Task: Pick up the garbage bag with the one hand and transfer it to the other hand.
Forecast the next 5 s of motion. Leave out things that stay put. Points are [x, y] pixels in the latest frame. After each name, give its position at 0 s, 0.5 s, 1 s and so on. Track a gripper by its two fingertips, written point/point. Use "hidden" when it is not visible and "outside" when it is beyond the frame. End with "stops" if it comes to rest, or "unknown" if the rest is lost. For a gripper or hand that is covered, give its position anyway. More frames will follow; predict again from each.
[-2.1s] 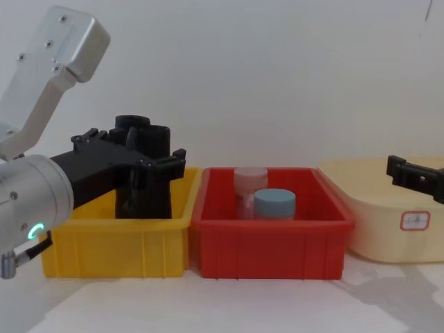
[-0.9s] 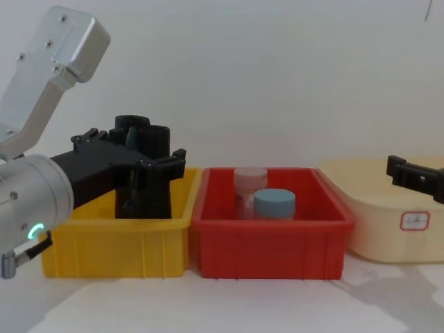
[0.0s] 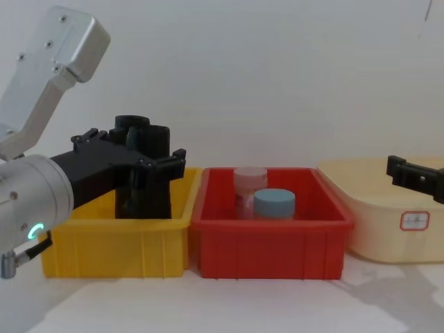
black garbage bag roll: [150, 193] [150, 193] [150, 193] [150, 193] [150, 193] [154, 178] [161, 153] [168, 128] [205, 86] [268, 78] [312, 89]
robot's left gripper: [128, 133]/[186, 156] [122, 135]/[180, 157] [91, 153]/[151, 172] [100, 153]/[156, 170] [123, 147]/[176, 161] [144, 142]/[185, 149] [153, 130]/[180, 134] [177, 83]/[198, 90] [225, 27]/[245, 36] [294, 19]/[314, 26] [332, 32]/[353, 33]

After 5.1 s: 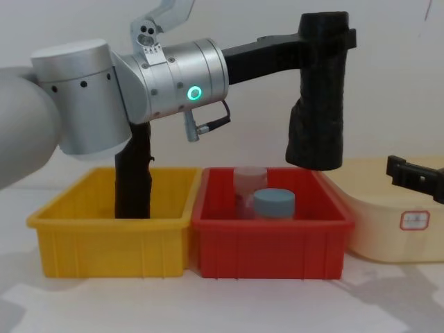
black garbage bag roll: [320, 92] [332, 96] [336, 97] [337, 98] [337, 98] [337, 98] [336, 99] [333, 100] [360, 92] [399, 105] [443, 189]
robot's left gripper: [335, 33]/[356, 34] [346, 36]/[367, 36] [349, 37]/[370, 37] [350, 38]/[371, 37] [350, 38]/[372, 37] [350, 38]/[372, 37] [350, 38]/[372, 37] [347, 37]/[376, 37] [337, 38]/[387, 37] stops
robot's right gripper: [389, 159]/outside [379, 147]/[442, 138] [332, 128]/[393, 118] [314, 146]/[373, 136] [314, 145]/[372, 137] [309, 144]/[361, 136] [313, 145]/[342, 140] [310, 147]/[338, 141] [322, 144]/[351, 139] [380, 120]/[409, 118] outside

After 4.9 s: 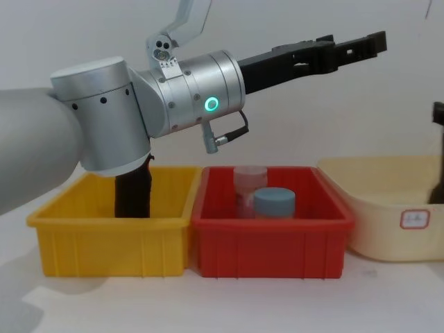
black garbage bag roll: [443, 191] [443, 180] stops
robot's left gripper: [337, 38]/[387, 37] [337, 38]/[387, 37] [332, 37]/[383, 36] [282, 30]/[334, 30] [214, 39]/[267, 40] [198, 49]/[250, 48] [195, 54]/[248, 53] stops
robot's right gripper: [438, 103]/outside outside outside [435, 79]/outside [398, 78]/outside [337, 106]/[388, 85] [299, 142]/[347, 117] [275, 169]/[321, 146] [255, 181]/[301, 163] [249, 182]/[295, 166] [252, 185]/[297, 164]

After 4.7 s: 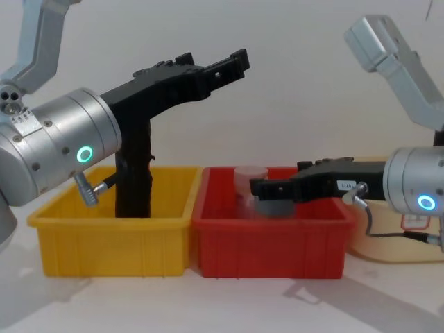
small jar with blue lid: [274, 223] [274, 223] [274, 223] [274, 223] [274, 223] [275, 203] [302, 143] [330, 131] [348, 162] [367, 193] [353, 191]
robot's right gripper: [250, 183]/[295, 165] [253, 187]/[297, 165] [250, 191]/[295, 173] [248, 195]/[293, 178] [248, 199]/[285, 184] [253, 186]/[282, 176] [278, 108]/[309, 104] [343, 63]/[374, 62] [362, 94]/[393, 89] [361, 118]/[406, 106] [349, 104]/[397, 94]

